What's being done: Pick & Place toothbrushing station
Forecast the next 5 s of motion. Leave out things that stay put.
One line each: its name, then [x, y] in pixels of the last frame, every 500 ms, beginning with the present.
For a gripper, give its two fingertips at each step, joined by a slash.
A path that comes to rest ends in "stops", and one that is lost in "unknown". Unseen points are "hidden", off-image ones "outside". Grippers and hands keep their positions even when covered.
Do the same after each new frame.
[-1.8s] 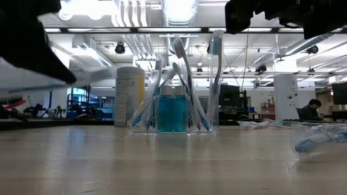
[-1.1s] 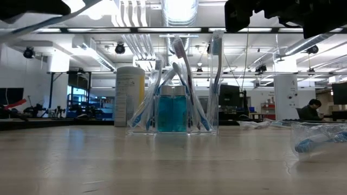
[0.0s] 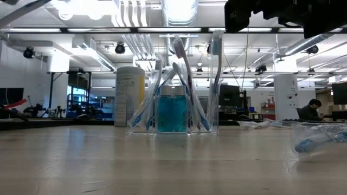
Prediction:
wrapped blue toothbrush: [37, 4] [36, 3] [34, 3] hidden hidden hidden hidden hidden [175, 6] [173, 11] [172, 16]
robot's left gripper: outside outside outside outside outside outside outside outside outside [83, 41]/[83, 41] outside

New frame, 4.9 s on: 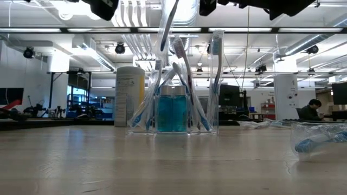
wrapped blue toothbrush: [172, 15] [174, 22] [175, 26] [148, 48] [144, 57] [146, 67] [147, 77] [146, 86] [136, 86] stops
robot's left gripper: outside [97, 6]/[97, 6] [95, 32]/[95, 32] [97, 29]/[96, 29] [96, 32]/[96, 31] [96, 32]/[96, 31] [98, 32]/[97, 31] [99, 31]/[98, 30] [99, 30]/[98, 29] [100, 27]/[99, 27] [103, 56]/[103, 56]
robot's right gripper: outside outside outside [154, 23]/[154, 23] [138, 37]/[138, 37] [150, 24]/[150, 24] [147, 58]/[147, 59] [149, 68]/[151, 72] [157, 28]/[160, 40] outside [233, 10]/[233, 10]

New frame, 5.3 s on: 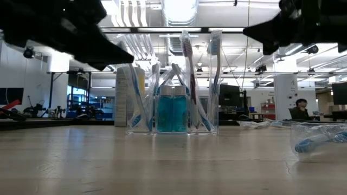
wrapped blue toothbrush: [136, 86] [138, 90] [141, 94] stops
robot's left gripper: [132, 59]/[131, 59] [147, 72]/[147, 72] [148, 43]/[148, 42] [108, 28]/[108, 28] [95, 34]/[94, 34] [84, 24]/[84, 24] [86, 75]/[86, 75] [85, 70]/[85, 70] [91, 58]/[90, 58] [91, 59]/[90, 59] [90, 62]/[89, 61]
robot's right gripper: [242, 30]/[242, 31] [244, 31]/[244, 31] [243, 30]/[243, 30] [244, 37]/[244, 37] [243, 29]/[243, 30] [244, 31]/[244, 31] [239, 28]/[239, 28] [258, 29]/[258, 29] [270, 65]/[270, 65] [258, 88]/[258, 88] [257, 121]/[250, 119]

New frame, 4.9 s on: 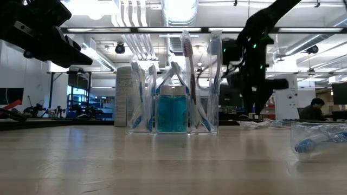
wrapped purple toothbrush: [255, 125] [250, 122] [246, 119] [228, 89] [210, 54] [201, 41] [197, 38] [193, 35] [193, 46] [195, 65] [197, 79]
robot's left gripper: [90, 60]/[90, 60] [89, 63]/[89, 63] [90, 63]/[90, 63] [90, 63]/[90, 63] [90, 63]/[90, 63] [95, 60]/[95, 60] [96, 61]/[96, 60] [93, 68]/[93, 68] [92, 76]/[92, 75] stops
robot's right gripper: [255, 115]/[249, 113] [260, 134]/[253, 133] [243, 127]/[243, 127] [217, 88]/[217, 88] [206, 56]/[205, 56] outside outside outside [184, 40]/[184, 40] [186, 56]/[186, 56] [194, 72]/[195, 72]

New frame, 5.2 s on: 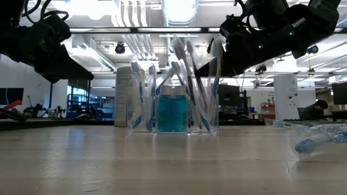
wrapped blue toothbrush: [290, 124] [290, 124] [290, 124] [290, 124] [290, 124] [290, 124] [290, 124] [268, 102] [230, 39] [195, 14] [187, 6]
robot's left gripper: [92, 75]/[92, 75] [92, 75]/[92, 75] [92, 75]/[92, 75] [94, 68]/[94, 68] [95, 67]/[95, 67] [91, 75]/[91, 74] [90, 78]/[90, 78] [91, 71]/[91, 71] [106, 18]/[106, 17] outside outside
robot's right gripper: [195, 74]/[196, 75] [200, 49]/[201, 53] [228, 36]/[228, 40] [249, 65]/[249, 67] [283, 107]/[284, 105] [297, 125]/[300, 122] [303, 138]/[303, 136] [260, 106]/[260, 106] [221, 18]/[221, 18] outside outside

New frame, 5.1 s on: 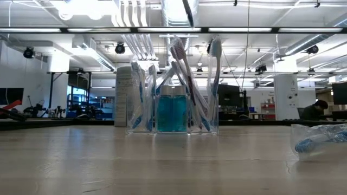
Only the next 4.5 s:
wrapped blue toothbrush: [187, 4] [178, 3] [172, 2] hidden [128, 4] [133, 51] [140, 80] [137, 81] [134, 82] [130, 82]
robot's left gripper: outside outside outside outside outside [136, 43]/[137, 42] [146, 75]/[146, 74] [147, 92]/[148, 91] [143, 84]/[147, 79] [126, 27]/[124, 12]
robot's right gripper: outside outside outside outside outside [253, 6]/[253, 6] [262, 10]/[262, 10] [262, 11]/[262, 11] [262, 11]/[262, 11] [262, 14]/[262, 14]

